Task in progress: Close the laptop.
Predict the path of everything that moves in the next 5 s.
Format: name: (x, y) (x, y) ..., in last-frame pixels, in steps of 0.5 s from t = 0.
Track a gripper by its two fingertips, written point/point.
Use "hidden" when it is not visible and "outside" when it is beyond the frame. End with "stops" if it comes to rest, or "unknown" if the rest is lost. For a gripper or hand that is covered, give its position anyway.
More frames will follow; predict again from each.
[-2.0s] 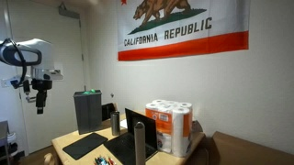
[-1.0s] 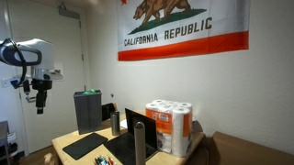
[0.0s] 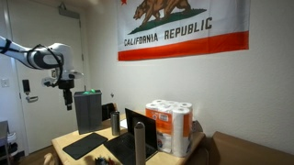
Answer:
gripper: (71, 109)/(68, 105) (101, 109)/(95, 105) (117, 106)/(110, 103) (124, 104)/(117, 101) (124, 105)/(117, 102) (125, 107)/(118, 104) (128, 107)/(121, 104) (135, 109)/(128, 106) (140, 111)/(132, 108) (139, 111)/(131, 108) (138, 113)/(130, 111)

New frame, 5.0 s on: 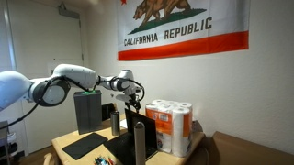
laptop: (133, 139) (132, 140) (132, 140) (131, 141) (131, 142) (130, 143) (130, 145) (130, 147) stops
gripper: (138, 113)/(130, 111) (136, 114)/(128, 112) (134, 117)/(126, 114) (133, 120)/(126, 117) (131, 122)/(124, 119) (125, 125)/(119, 122) (119, 132)/(112, 128) (114, 140)/(108, 135) (113, 144)/(106, 139) (112, 148)/(106, 143) (111, 151)/(105, 145)

